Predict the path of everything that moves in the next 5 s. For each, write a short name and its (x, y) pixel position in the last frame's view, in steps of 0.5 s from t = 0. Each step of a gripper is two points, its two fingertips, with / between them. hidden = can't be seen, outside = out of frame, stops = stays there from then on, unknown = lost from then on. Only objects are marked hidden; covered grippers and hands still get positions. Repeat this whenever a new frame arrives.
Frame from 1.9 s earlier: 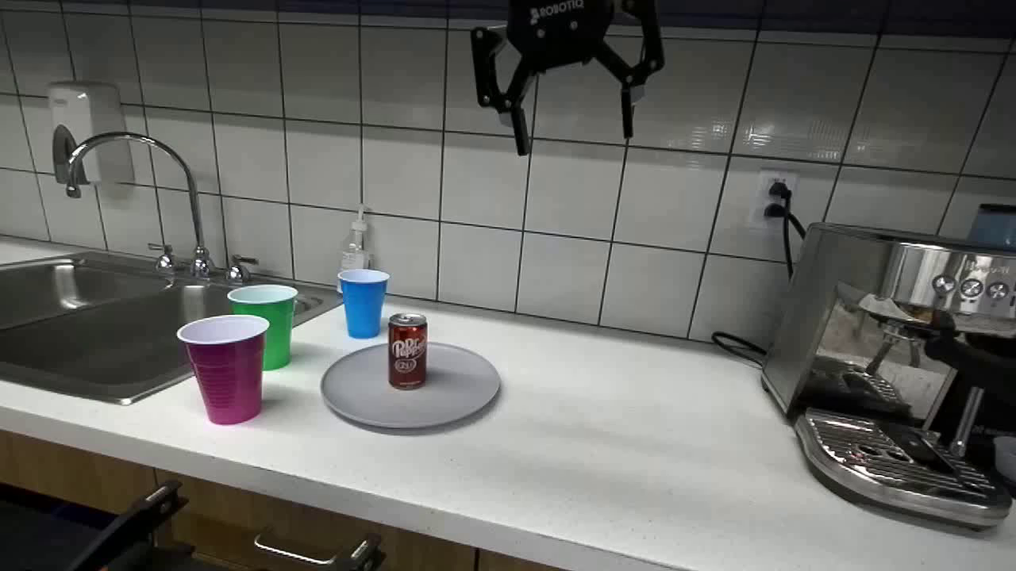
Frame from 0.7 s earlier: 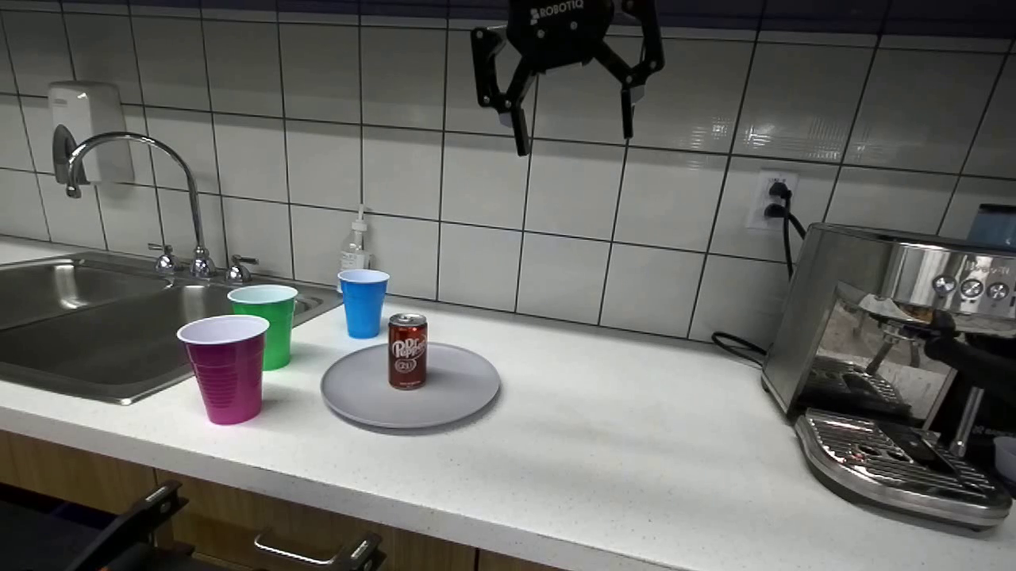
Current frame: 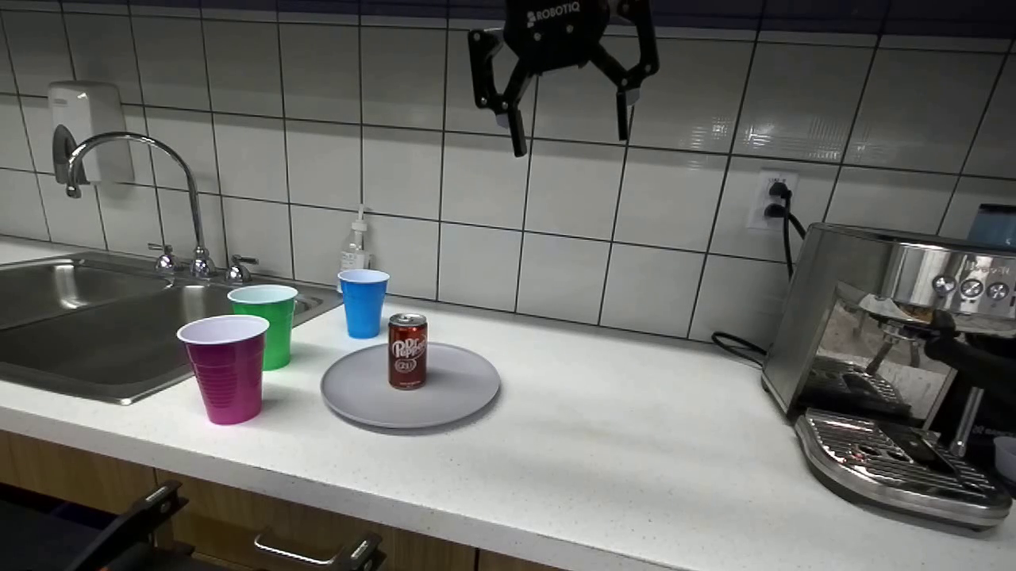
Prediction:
gripper: (622, 139)/(527, 156) (580, 177)/(491, 191) (519, 209)/(438, 217) (489, 222)/(417, 228) (490, 244)/(425, 247) (464, 275)/(402, 278) (443, 294)/(383, 295) (443, 305)/(384, 306) (444, 322)/(386, 323) (442, 338)/(384, 339) (431, 348)/(392, 349)

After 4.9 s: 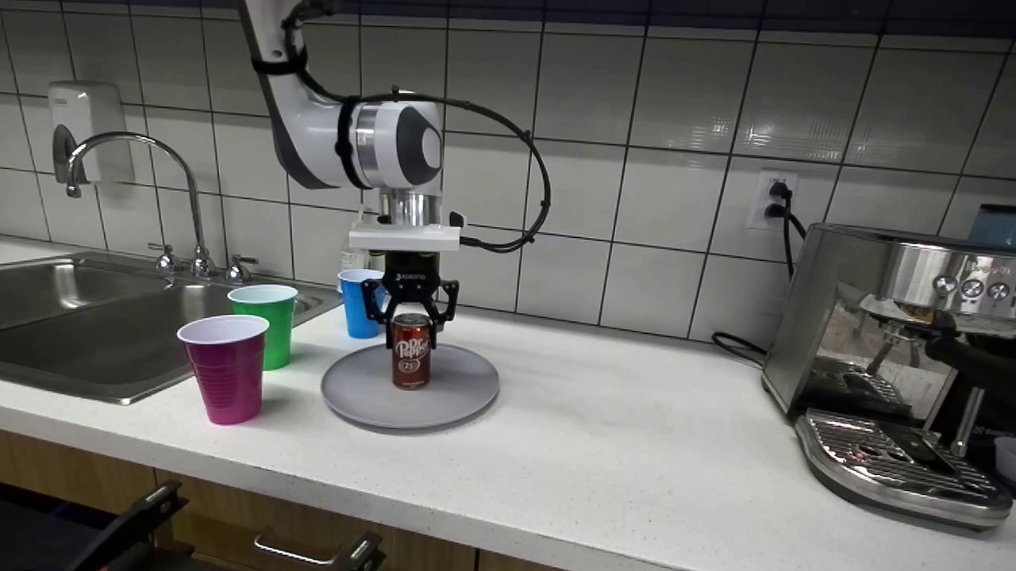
red Dr Pepper can: (411, 352) (410, 352) (446, 339) (484, 325) (527, 333) (553, 350) (558, 363) (560, 375) stops
gripper: (432, 348)/(391, 348) (429, 348)/(391, 348) (443, 331)/(404, 331) (500, 322)/(461, 319) (554, 333)/(513, 329) (576, 351)/(534, 346) (581, 369)/(540, 365) (583, 380)/(543, 376) (590, 378)/(538, 374) (604, 344)/(542, 344) (579, 305)/(516, 309)

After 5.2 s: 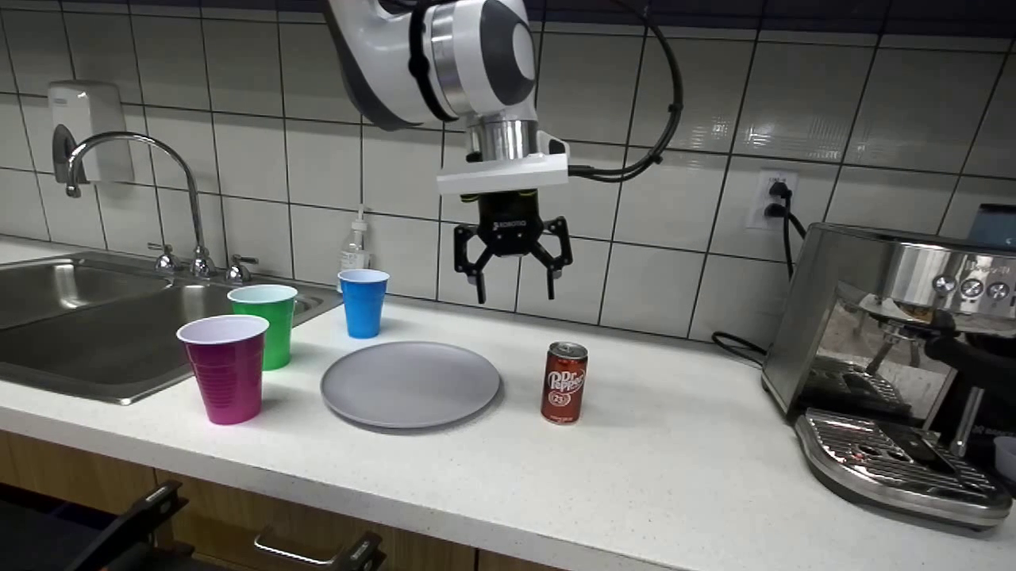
gripper: (550, 299)/(487, 304) (469, 294)/(404, 300) (403, 290)/(334, 300) (362, 291)/(289, 303) (344, 293)/(267, 305) (320, 298)/(241, 312) (310, 306)/(230, 320) (304, 308)/(228, 321) (304, 321)/(230, 334) (300, 338)/(240, 348) (280, 347)/(263, 350)

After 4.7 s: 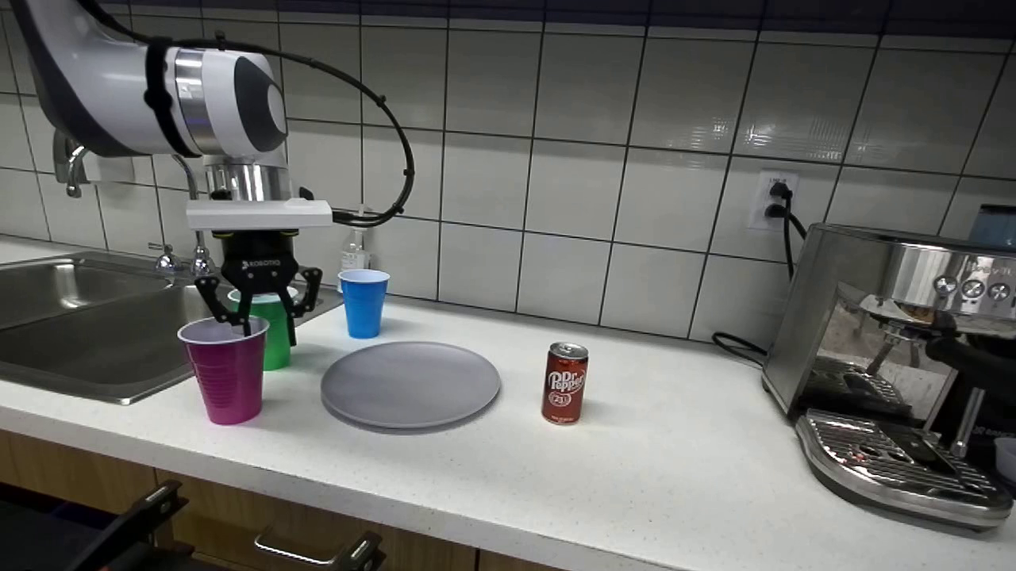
purple plastic cup: (227, 368) (230, 352) (232, 337) (238, 321) (286, 312) (333, 302) (366, 321) (392, 342) (398, 359) (400, 368) (401, 368)
gripper: (291, 343)/(251, 350) (270, 348)/(266, 349) (250, 340)/(246, 341) (282, 307)/(279, 307) (339, 288)/(335, 288) (371, 293)/(367, 293) (403, 312)/(399, 312) (425, 336)/(421, 335) (430, 353)/(427, 353) (437, 355)/(412, 352) (459, 327)/(400, 322)

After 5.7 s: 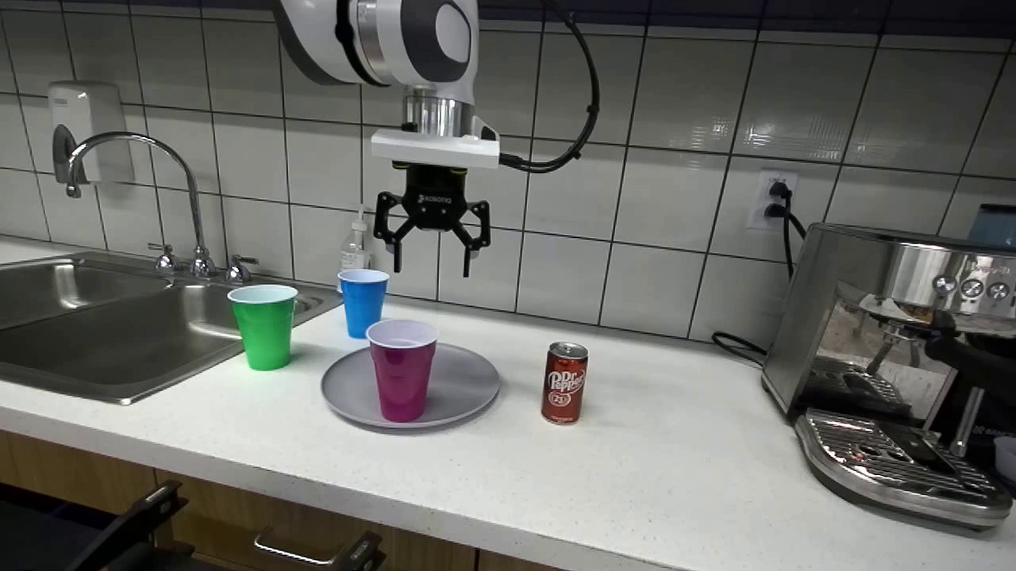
gripper: (464, 276)/(401, 273) (426, 270)/(364, 268) (414, 270)/(351, 268) (414, 270)/(351, 268) (396, 271)/(332, 267) (359, 269)/(295, 262) (334, 268)/(271, 261) (335, 275)/(278, 269) (334, 291)/(279, 285) (334, 304)/(279, 299) (322, 312)/(290, 309)

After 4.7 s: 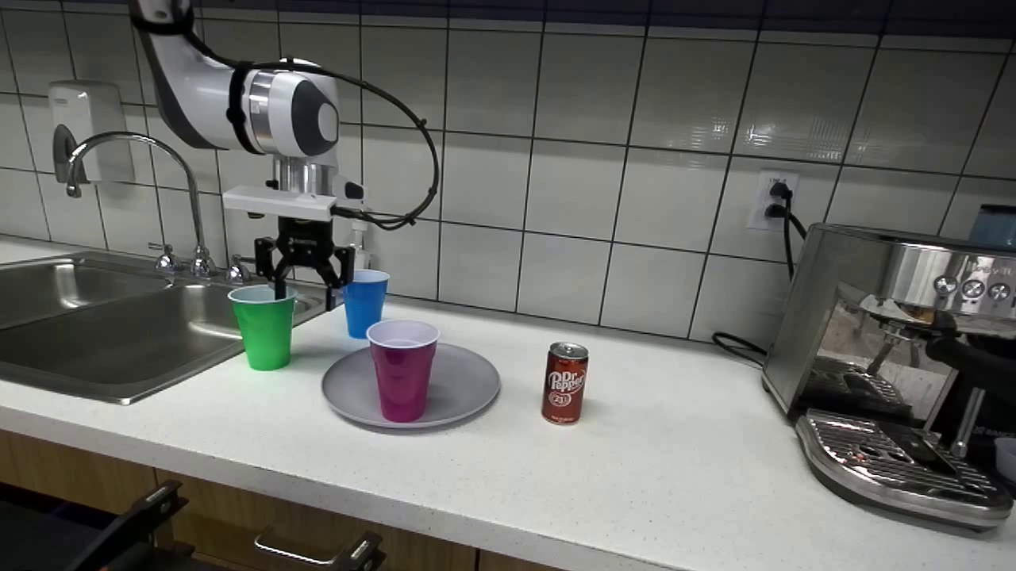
green plastic cup: (265, 325) (273, 322) (277, 313) (282, 304) (327, 279) (375, 273) (401, 281) (425, 290) (441, 306) (451, 320) (460, 335)
gripper: (330, 309)/(282, 304) (314, 313)/(298, 311) (304, 307)/(302, 306) (309, 290)/(307, 290) (354, 267)/(351, 267) (402, 262)/(399, 262) (433, 267)/(431, 266) (452, 280)/(450, 280) (467, 298)/(464, 297) (476, 314)/(474, 313) (486, 327)/(484, 326)

